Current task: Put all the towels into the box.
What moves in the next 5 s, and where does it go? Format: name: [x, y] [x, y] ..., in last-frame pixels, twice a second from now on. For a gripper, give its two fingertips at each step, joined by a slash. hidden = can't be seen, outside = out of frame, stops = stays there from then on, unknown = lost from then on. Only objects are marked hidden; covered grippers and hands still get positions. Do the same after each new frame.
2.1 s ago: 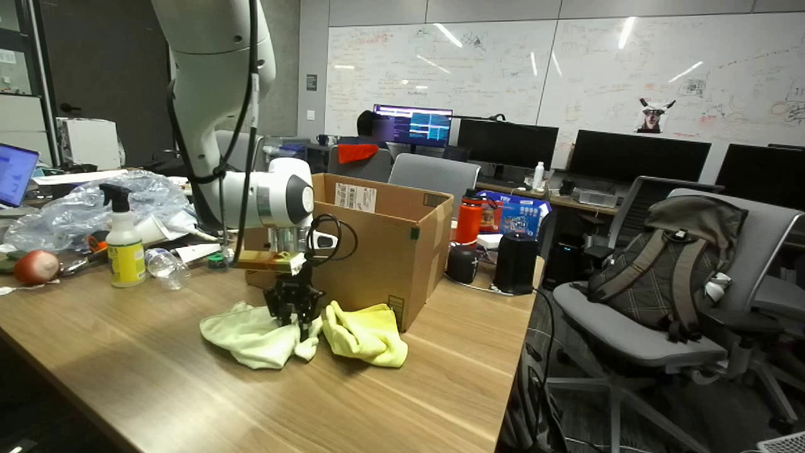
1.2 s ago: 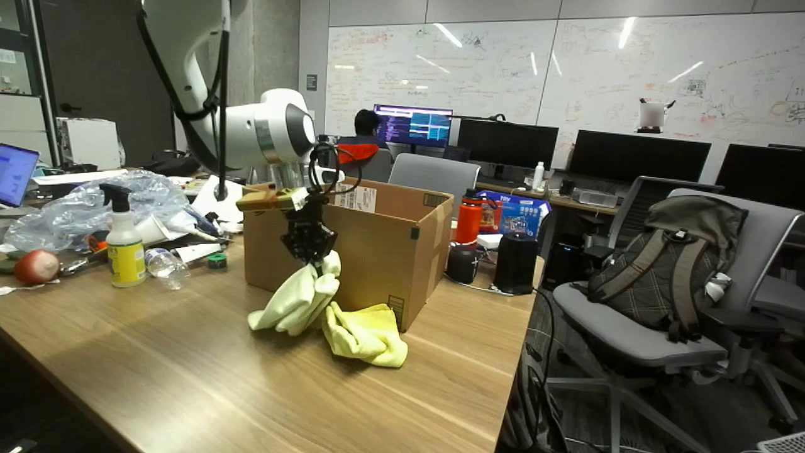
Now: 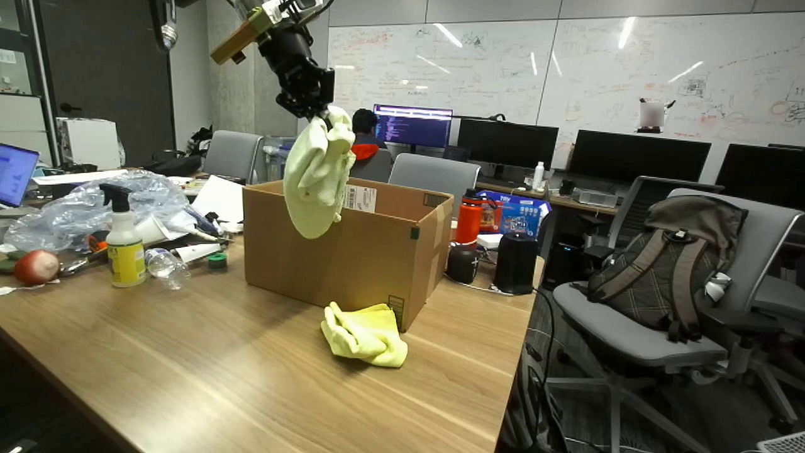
pale green towel: [318, 171] [329, 144] [334, 142] [341, 165] [362, 201] hidden hidden hidden hidden hidden hidden
gripper: [330, 131]/[327, 133] [340, 102]/[338, 104] [341, 103]/[339, 104] [345, 123]/[342, 125] [362, 127]/[343, 142] [373, 120]/[347, 142] [373, 113]/[342, 137] [359, 134]/[323, 156] [342, 192]/[304, 205] [331, 238]/[293, 242] [335, 268]/[300, 265]

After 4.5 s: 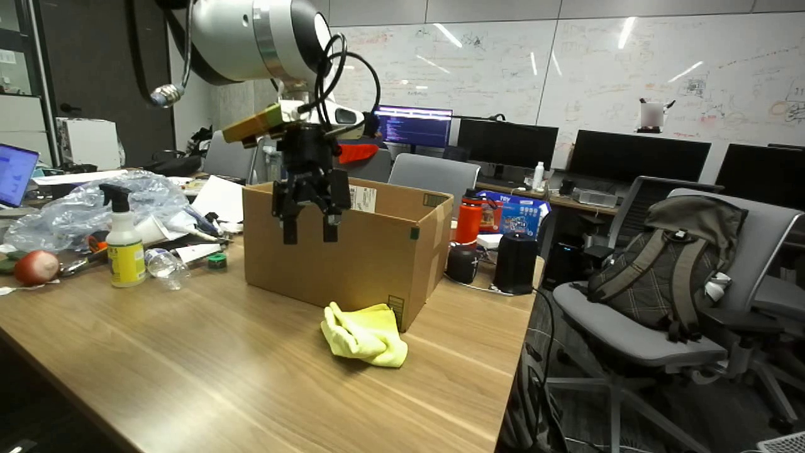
gripper: [331, 241]/[293, 244] [336, 269]/[300, 266] [347, 289]/[313, 283] [361, 306]/[325, 299] [360, 315]/[321, 308] [361, 324]/[322, 318] [388, 324]/[349, 318] [396, 323]/[357, 317] [377, 335]/[337, 328] [368, 349]/[326, 341] [365, 361]/[322, 352]

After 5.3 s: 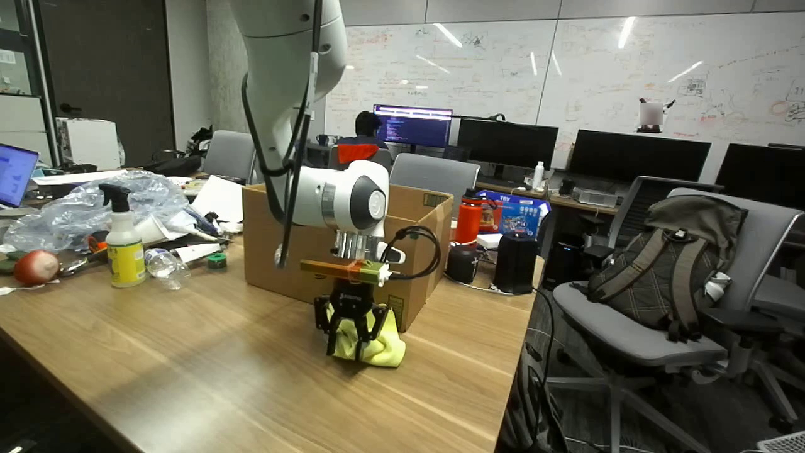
yellow towel: [365, 335] [363, 336] [365, 327] [370, 286] [367, 216] [360, 164] [354, 139] [359, 144] [362, 148] hidden hidden
gripper: [358, 361]/[331, 356] [349, 355]/[345, 354] [355, 343]/[352, 342] [367, 279]/[364, 279] [363, 193]/[360, 194] [352, 126]/[349, 127] [349, 107]/[345, 108] [358, 123]/[354, 124] [361, 130]/[358, 131] [372, 122]/[353, 131] [374, 109]/[340, 126]

